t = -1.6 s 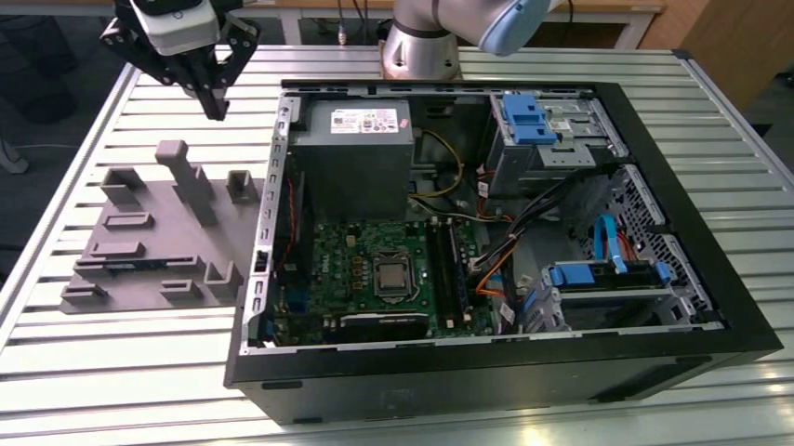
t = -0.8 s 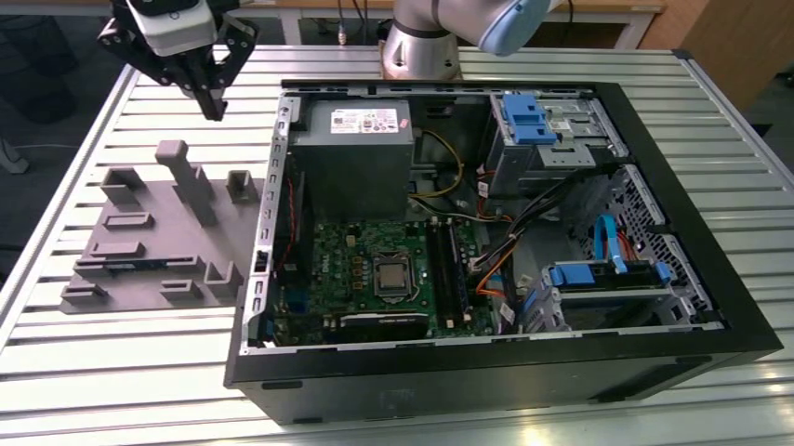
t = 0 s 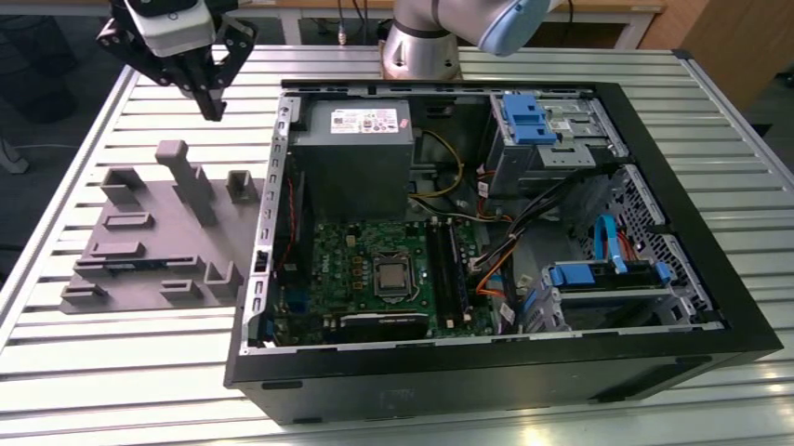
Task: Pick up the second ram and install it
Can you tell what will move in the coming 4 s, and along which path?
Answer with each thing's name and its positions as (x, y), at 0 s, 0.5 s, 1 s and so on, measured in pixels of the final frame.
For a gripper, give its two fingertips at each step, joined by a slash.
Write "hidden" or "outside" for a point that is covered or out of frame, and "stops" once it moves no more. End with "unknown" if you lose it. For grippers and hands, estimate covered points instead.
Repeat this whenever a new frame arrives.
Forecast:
gripper: (220, 122)/(220, 122) (220, 123)/(219, 123) (218, 126)/(217, 126) (217, 128)/(217, 128) (216, 129)/(215, 129) (214, 131)/(213, 131) (211, 133)/(210, 133) (205, 134)/(205, 134) (199, 135)/(199, 135)

